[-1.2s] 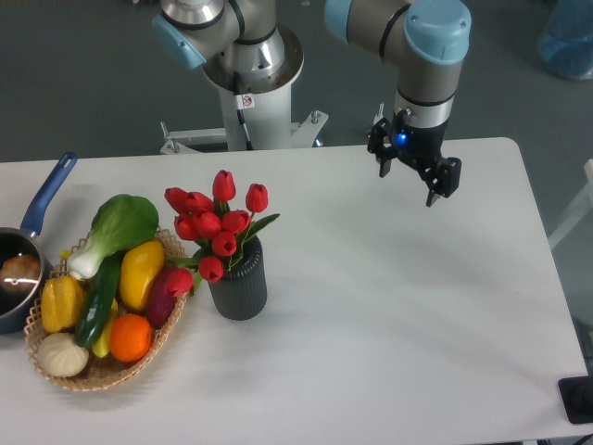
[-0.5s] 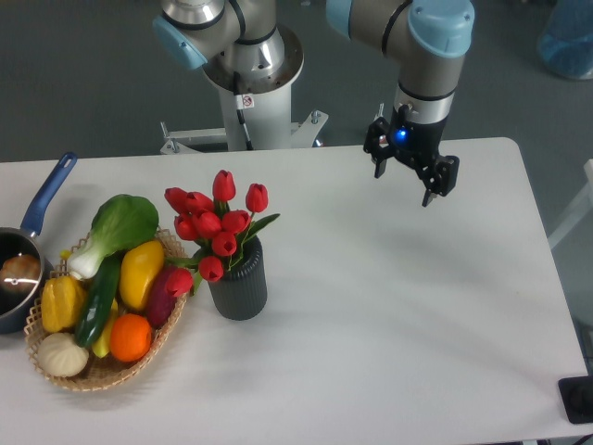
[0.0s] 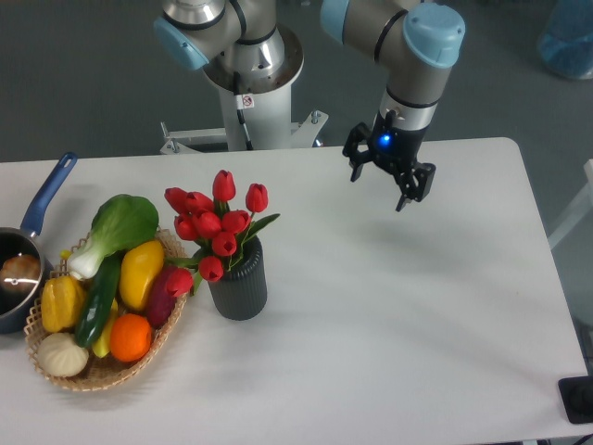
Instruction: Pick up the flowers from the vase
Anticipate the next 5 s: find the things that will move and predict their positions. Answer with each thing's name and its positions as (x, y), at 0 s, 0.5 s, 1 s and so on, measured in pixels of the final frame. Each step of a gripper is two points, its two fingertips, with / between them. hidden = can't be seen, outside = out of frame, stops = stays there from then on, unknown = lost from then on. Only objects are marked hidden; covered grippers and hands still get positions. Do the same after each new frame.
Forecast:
red tulip bouquet: (219, 234) (219, 234) (219, 234) (218, 234) (218, 234) (213, 231) (215, 230) (217, 228) (230, 213) (240, 201) (245, 187)
dark ribbed vase: (236, 275) (236, 275) (236, 275) (236, 275) (236, 275) (236, 273) (238, 270) (240, 266) (244, 265) stops
gripper: (399, 207)/(357, 181) (348, 223)/(308, 191) (298, 240)/(261, 203) (264, 247)/(227, 205) (247, 251)/(212, 207) (227, 241)/(217, 228) (227, 233)/(226, 233) (231, 232)/(231, 231) (246, 217)/(245, 216) (260, 203)/(259, 202) (266, 196)/(265, 195)

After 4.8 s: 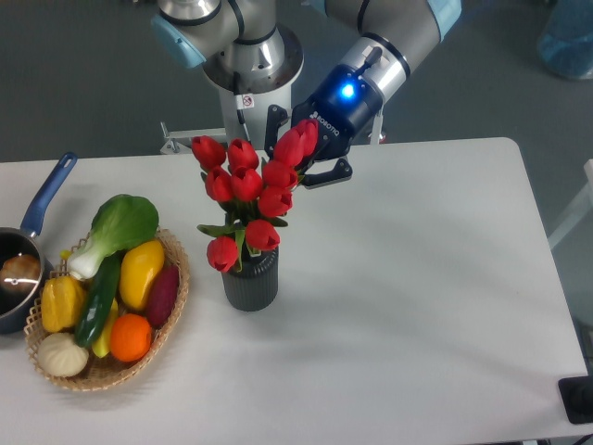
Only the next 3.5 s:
red tulip bouquet: (246, 194) (242, 174) (236, 146) (302, 123) (349, 159) (397, 195) (401, 217) (410, 230)
gripper: (265, 198)/(264, 197) (258, 182)/(257, 181) (245, 155)/(244, 154) (312, 136)/(311, 135) (385, 143)/(382, 142) (410, 189)/(406, 188) (419, 203)/(416, 202) (425, 214)/(420, 213)

